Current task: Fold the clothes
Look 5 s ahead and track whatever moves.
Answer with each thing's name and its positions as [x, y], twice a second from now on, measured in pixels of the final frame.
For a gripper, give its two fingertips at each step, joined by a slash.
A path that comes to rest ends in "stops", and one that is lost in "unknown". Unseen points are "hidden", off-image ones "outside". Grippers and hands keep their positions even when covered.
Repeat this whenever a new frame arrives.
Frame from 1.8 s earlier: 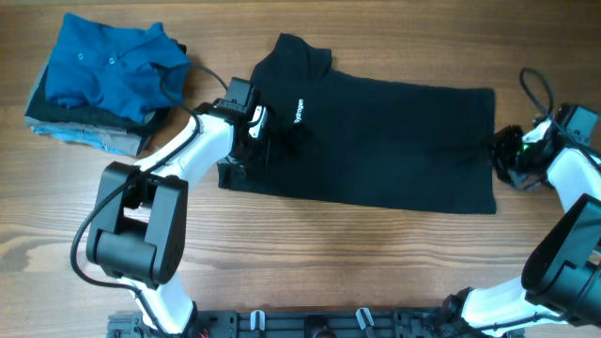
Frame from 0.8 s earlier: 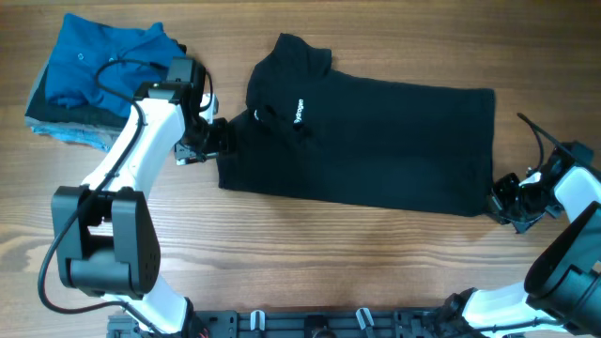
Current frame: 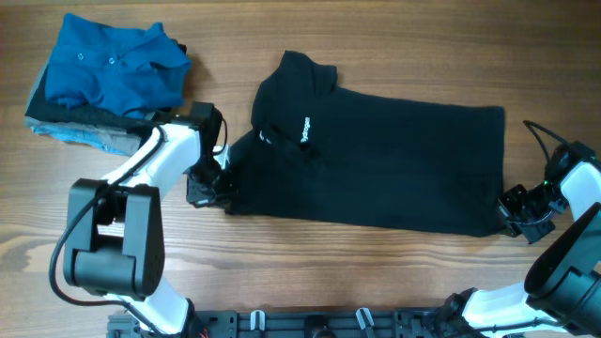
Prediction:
black polo shirt: [369, 155] [368, 157] [368, 157] [368, 157] [368, 157] [368, 158] [368, 159] [368, 160] [368, 167] [367, 178] [367, 184]
robot's left gripper: [231, 208]/[231, 208] [226, 138]/[256, 134] [270, 66]/[293, 71] [278, 60]/[299, 67] [293, 72]/[293, 72] [289, 66]/[290, 66] [290, 72]/[290, 73] [290, 75]/[290, 75] [284, 78]/[284, 78] [272, 116]/[272, 116] [265, 144]/[265, 144]
robot's right gripper: [498, 230]/[499, 231] [524, 154]/[546, 183] [519, 126]/[537, 151] [516, 129]/[534, 153] [524, 120]/[541, 136] [494, 96]/[512, 108] [492, 103]/[506, 113] [487, 108]/[487, 108] [508, 105]/[508, 105] [516, 139]/[516, 140] [532, 167]/[532, 167]

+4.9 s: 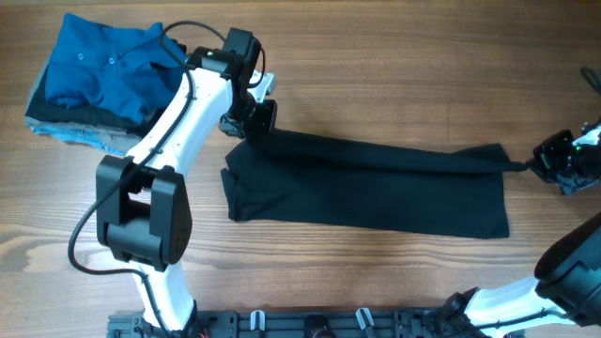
robot's left gripper: [266, 137]/[266, 137] [269, 166]/[271, 166] [251, 171]/[282, 175] [265, 192]/[265, 192] [287, 139]/[287, 139] [310, 205]/[310, 205] [290, 171]/[290, 171] [299, 202]/[299, 202] [253, 200]/[264, 202] [255, 193]/[265, 194] [264, 198]/[264, 198]
robot's right gripper: [529, 163]/[529, 164] [534, 170]/[535, 173] [526, 153]/[539, 177] [517, 150]/[524, 163] stops

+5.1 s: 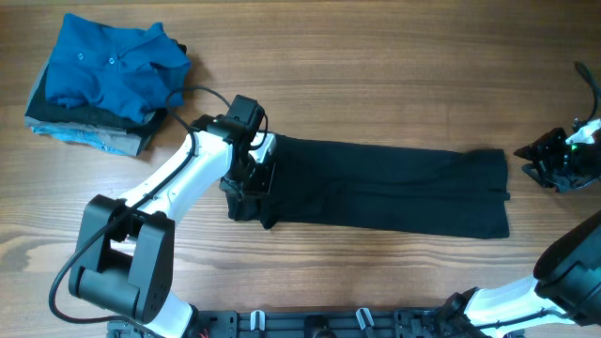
black polo shirt: [365, 187] [363, 185] [363, 185] [343, 181] [323, 177] [308, 175] [303, 175] [302, 174] [343, 170] [338, 168] [323, 168]
robot's left gripper: [266, 193]/[266, 193] [255, 175]/[255, 175] [244, 173]/[262, 173] [272, 173]/[273, 173] [227, 168]/[227, 168] [206, 169]/[212, 165] [202, 168]/[208, 165] [202, 168]/[207, 164] [188, 162]/[201, 156] [177, 142]/[189, 138] [177, 142]/[189, 137]
robot's right gripper: [516, 153]/[523, 166] [516, 153]/[523, 166] [515, 152]/[523, 167] [528, 148]/[547, 169] [503, 143]/[523, 162] [442, 171]/[466, 184] [420, 185]/[433, 192] [420, 189]/[420, 189] [471, 160]/[472, 161] [437, 148]/[438, 149] [377, 152]/[378, 153]

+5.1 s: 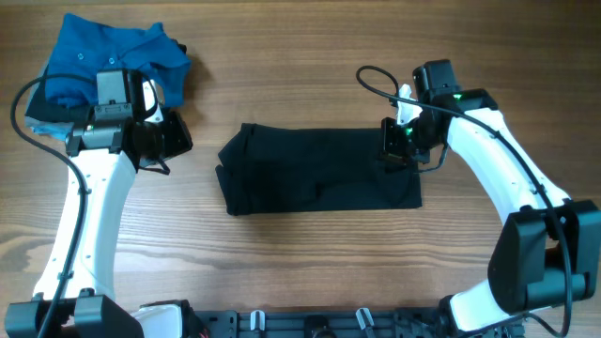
black polo shirt: [320, 168] [320, 168] [320, 168] [320, 168] [321, 168] [321, 168] [333, 169] [336, 171] [342, 170] [332, 178] [324, 170]
robot's left gripper: [177, 142]/[189, 137] [176, 143]/[190, 137] [176, 143]/[189, 137] [175, 143]/[191, 137] [191, 164]/[231, 154] [221, 167]/[255, 157] [244, 166]/[264, 161] [236, 181]/[269, 165] [259, 175]/[275, 168] [244, 185]/[244, 185] [283, 134]/[283, 134]
robot's right gripper: [374, 154]/[375, 154] [372, 151]/[382, 153] [389, 158]/[390, 158] [348, 173]/[349, 173] [384, 156]/[386, 156] [379, 171]/[382, 172] [378, 172]/[380, 173] [378, 173]/[381, 174] [379, 177]/[379, 177] [391, 178]/[391, 178] [416, 169]/[417, 169]

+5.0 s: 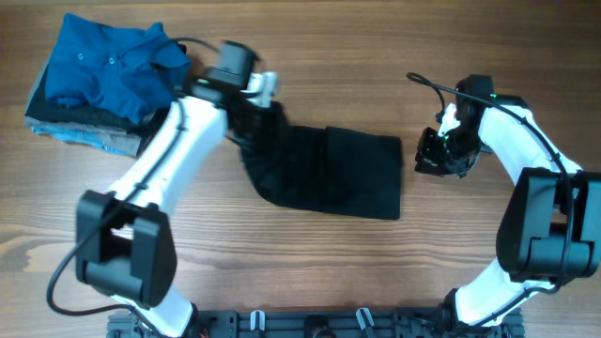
black polo shirt: [324, 170] [353, 174] [354, 173] [354, 173] [354, 173] [354, 174] [354, 174] [354, 175] [355, 175] stops
robot's left gripper: [283, 134]/[283, 134] [378, 155]/[378, 155] [375, 167]/[403, 176] [317, 121]/[317, 121] [355, 164]/[355, 164] [391, 152]/[391, 152] [335, 153]/[336, 153] [379, 158]/[379, 158] [360, 140]/[360, 140] [347, 173]/[347, 173] [408, 164]/[408, 164]
robot's right gripper: [416, 169]/[417, 169] [419, 169]/[419, 169] [418, 171]/[419, 171] [401, 144]/[402, 144] [437, 141]/[437, 141] [437, 141]/[438, 141] stops

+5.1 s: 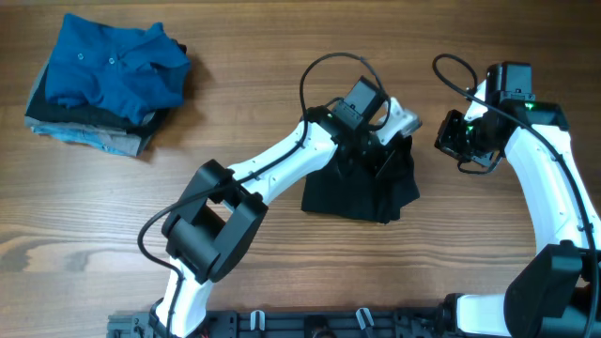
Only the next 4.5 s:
black polo shirt: [360, 176] [360, 176] [360, 175] [361, 174] [361, 174] [360, 174] [353, 167] [342, 157] stops
robot's left gripper: [404, 170]/[404, 170] [348, 145]/[349, 145] [326, 147]/[331, 149] [320, 144]/[333, 150] [314, 139]/[331, 146] [337, 175]/[337, 175] [326, 187]/[326, 187] [305, 107]/[305, 107] [284, 146]/[322, 138] [291, 167]/[324, 148]
robot's right gripper: [438, 145]/[439, 146] [400, 140]/[425, 145] [410, 149]/[410, 149] [446, 158]/[450, 160] [401, 163]/[401, 163] [387, 191]/[387, 191] [400, 148]/[404, 149] [397, 125]/[405, 125] [374, 157]/[374, 157] [377, 160]/[378, 161]

